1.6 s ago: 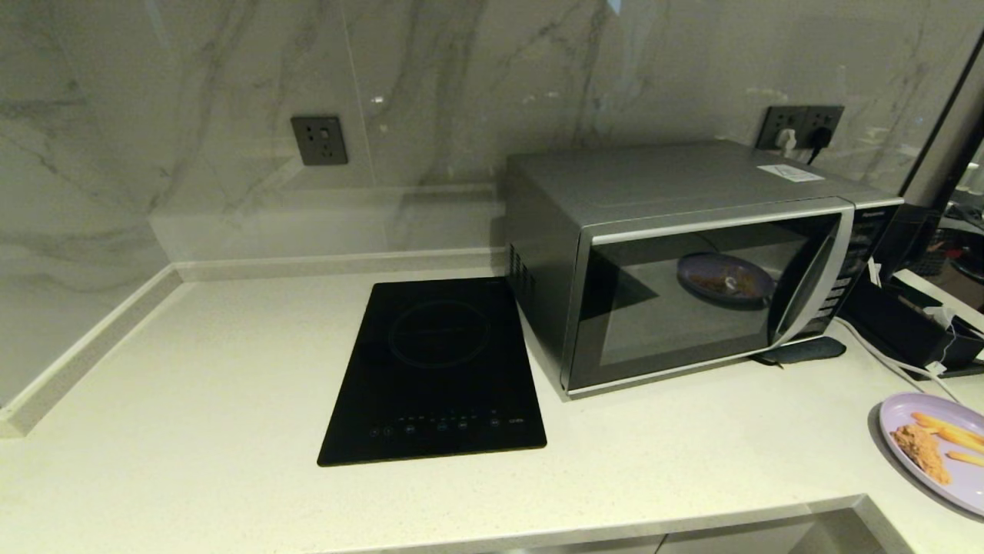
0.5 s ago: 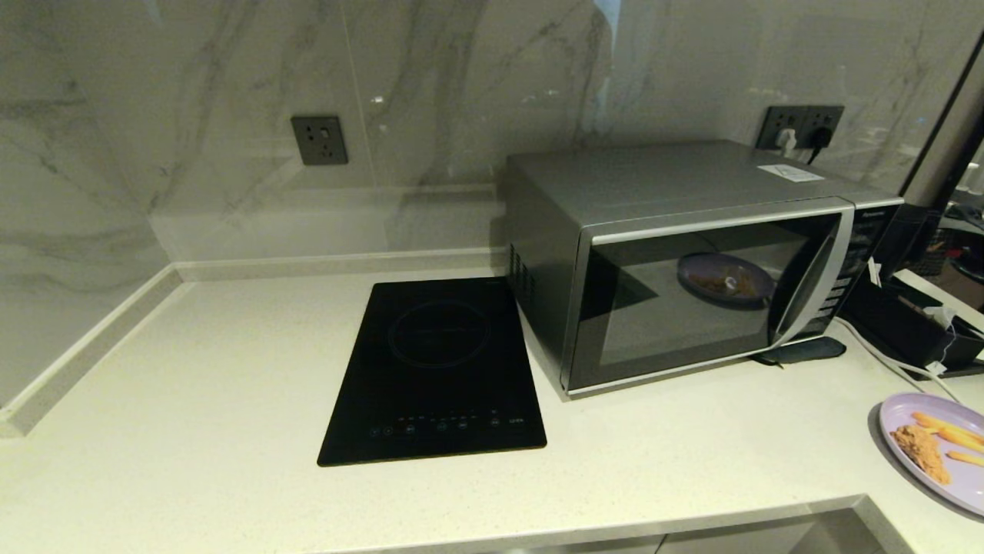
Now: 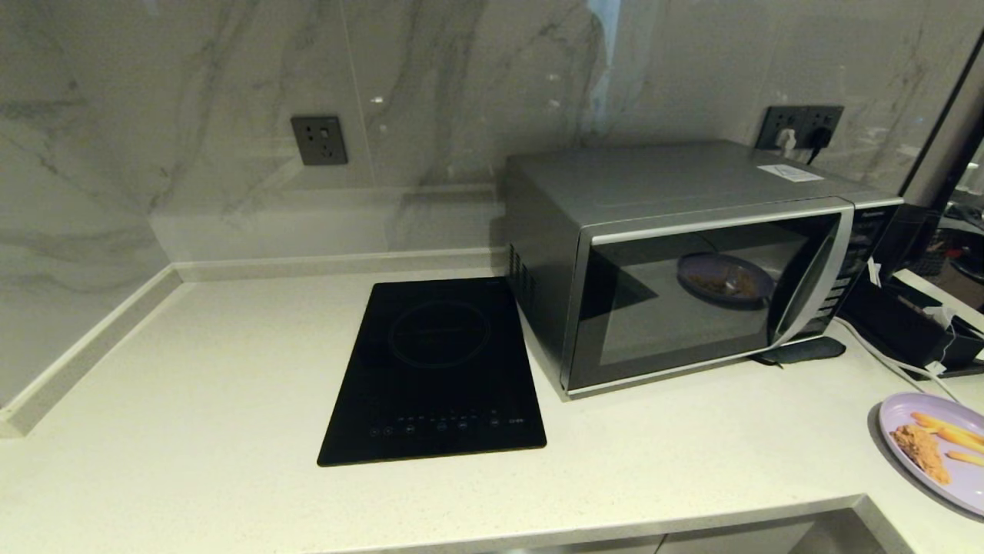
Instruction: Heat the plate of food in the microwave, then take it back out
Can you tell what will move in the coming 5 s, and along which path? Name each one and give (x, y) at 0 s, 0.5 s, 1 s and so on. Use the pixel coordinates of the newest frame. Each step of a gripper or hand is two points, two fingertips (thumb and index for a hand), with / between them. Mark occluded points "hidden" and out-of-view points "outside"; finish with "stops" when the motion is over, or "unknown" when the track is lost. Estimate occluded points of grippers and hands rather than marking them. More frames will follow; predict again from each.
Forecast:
robot's right gripper: outside outside outside outside (965, 288)/(969, 288) (896, 298)/(957, 299) (847, 295)/(930, 303) (831, 282)/(918, 297) (802, 291)/(883, 306) (809, 283)/(887, 298) (810, 283)/(886, 298)

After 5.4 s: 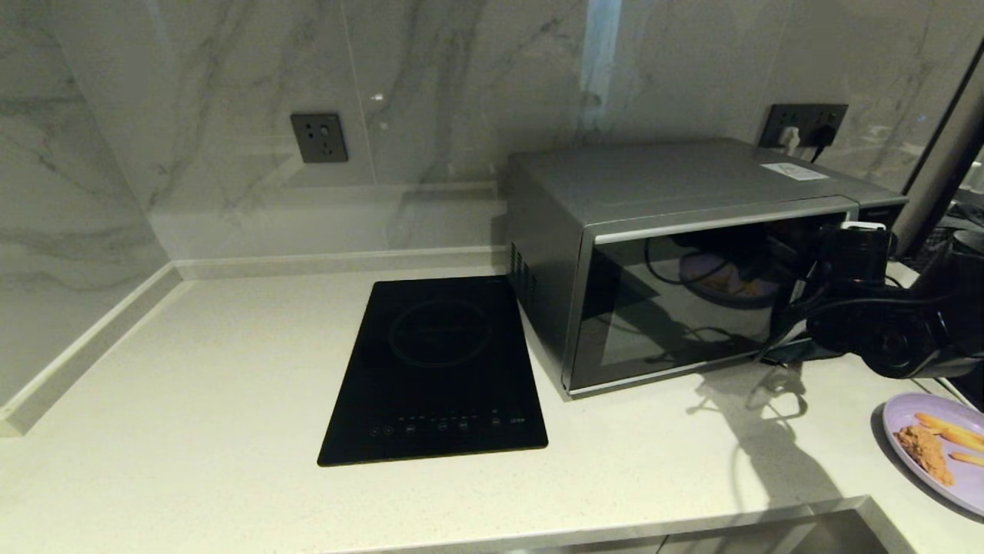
microwave door with silver frame: (704, 300) (711, 300) (716, 302) (723, 306) (726, 310) (728, 313) (709, 303) stops
human hand: outside outside outside outside outside (949, 274)/(933, 262) (930, 268)/(907, 252) (934, 243)/(918, 224) outside outside (972, 169)/(969, 149)
robot's right gripper: (817, 284)/(868, 294) (836, 288)/(848, 290) (840, 291)/(853, 294) (846, 297)/(860, 300) (838, 301)/(852, 304) (830, 315)/(845, 317) (810, 314)/(856, 321) (804, 307)/(877, 318) (845, 216)/(941, 230) (894, 105)/outside (881, 115)/(981, 125)

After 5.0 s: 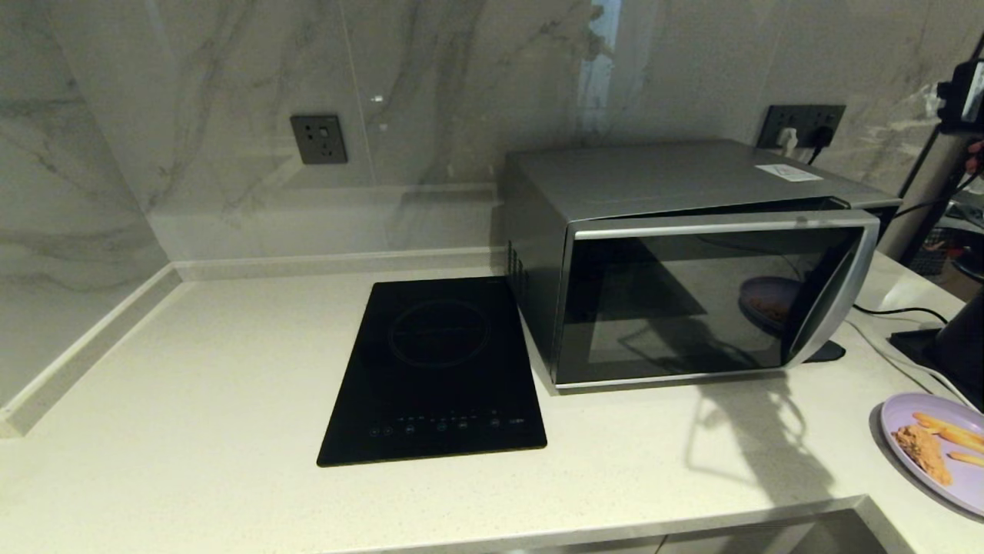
microwave door with silver frame: (710, 303) (710, 303) (710, 303) (710, 303) (710, 303) (710, 303) (713, 304) (726, 315) (755, 349) (761, 398) (741, 437)
human hand: (972, 169)/(969, 149) (932, 229)/(921, 223) outside outside outside outside outside (955, 306)/(938, 300) outside (952, 235)/(937, 229) (962, 279)/(943, 273)
robot's right gripper: (881, 115)/(981, 125) (836, 171)/(925, 180) (814, 169)/(897, 177) (799, 177)/(878, 185) (815, 181)/(859, 184) (824, 191)/(825, 191) (817, 199)/(819, 199) (834, 226)/(836, 226) (857, 256)/(859, 256) (873, 278)/(876, 278) (868, 340)/(870, 340)

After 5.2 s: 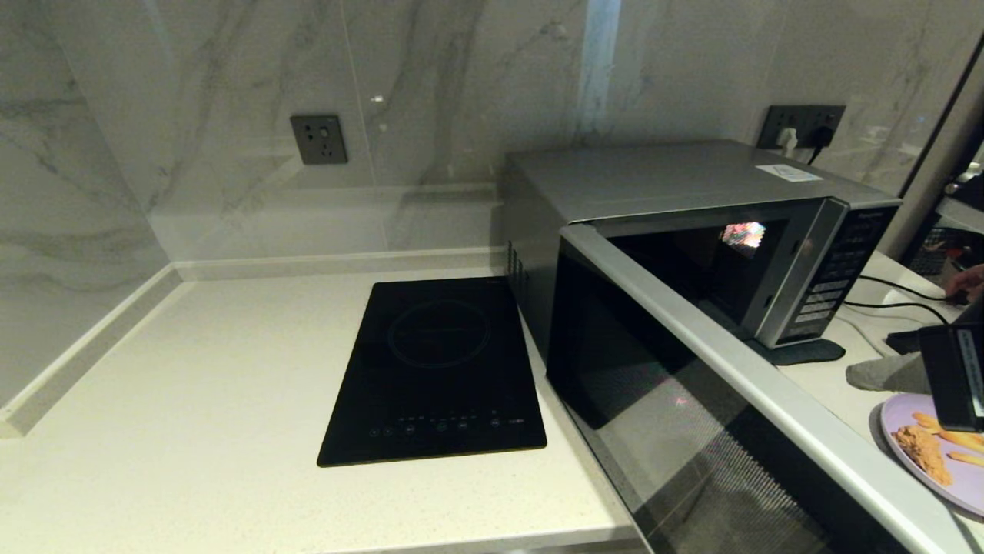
microwave door with silver frame: (733, 452) (667, 465) (689, 465) (693, 465) (689, 465) (683, 466) stops
robot's right gripper: (844, 365)/(847, 365) (805, 394)/(807, 394) (879, 366)/(882, 366) outside outside outside outside outside outside outside outside

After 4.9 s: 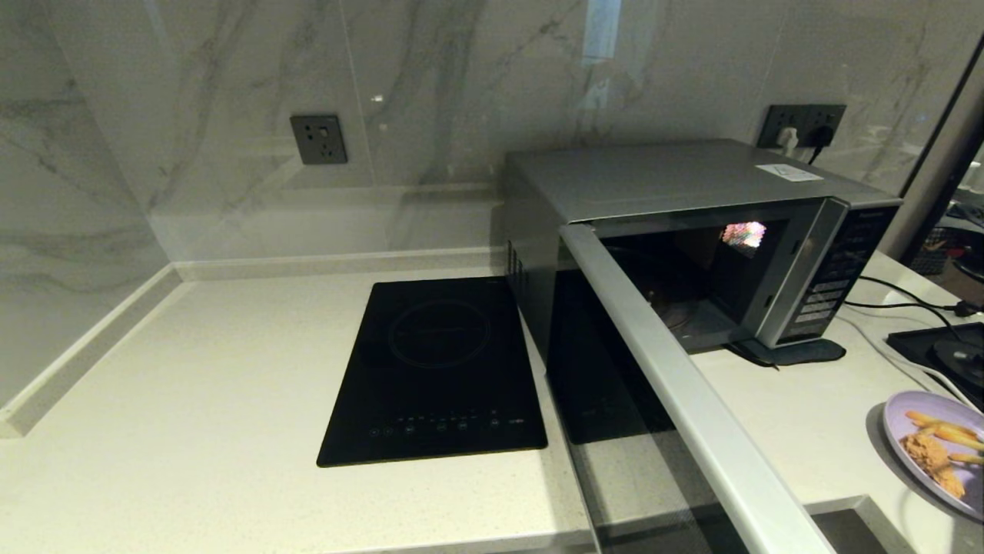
purple plate with chicken and fries: (958, 457) (950, 468) (950, 468) (957, 460) (965, 450) (963, 448) (957, 444) (954, 427) (922, 389) (883, 346) (839, 323)
robot's right gripper: outside outside outside outside outside outside outside outside outside (965, 387)/(966, 389) (896, 356)/(897, 358)

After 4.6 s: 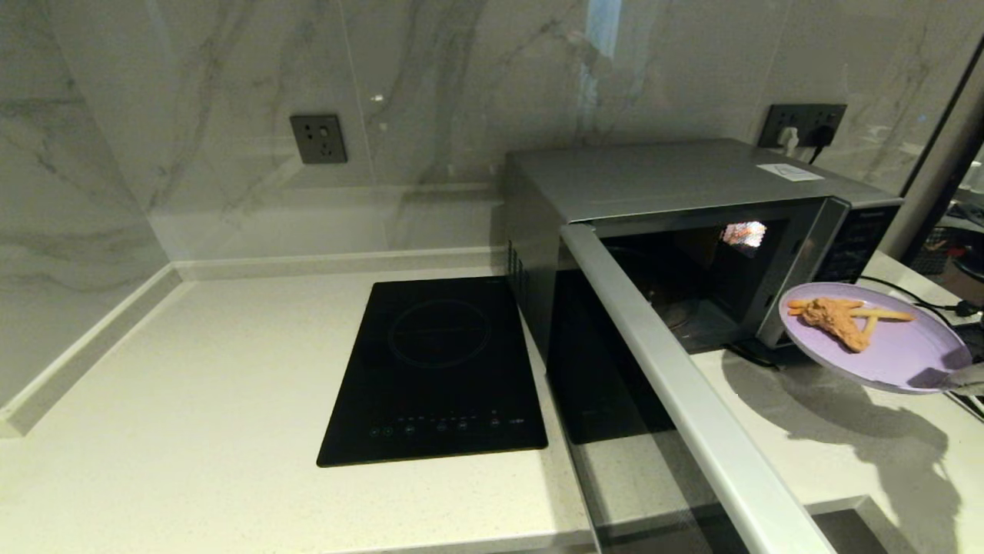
purple plate with chicken and fries: (875, 337) (830, 320) (785, 303) (754, 296) (717, 291) (684, 291) (656, 294) (641, 293) (641, 296) stops
robot's right gripper: (949, 376)/(951, 378) (885, 353)/(886, 355) (847, 334)/(849, 336) (820, 326)/(821, 327) (778, 318)/(779, 320) (726, 318)/(727, 319) (703, 316)/(704, 317) (696, 313)/(697, 314) (694, 312)/(704, 323) (689, 298)/(720, 329) (733, 285)/(780, 328)

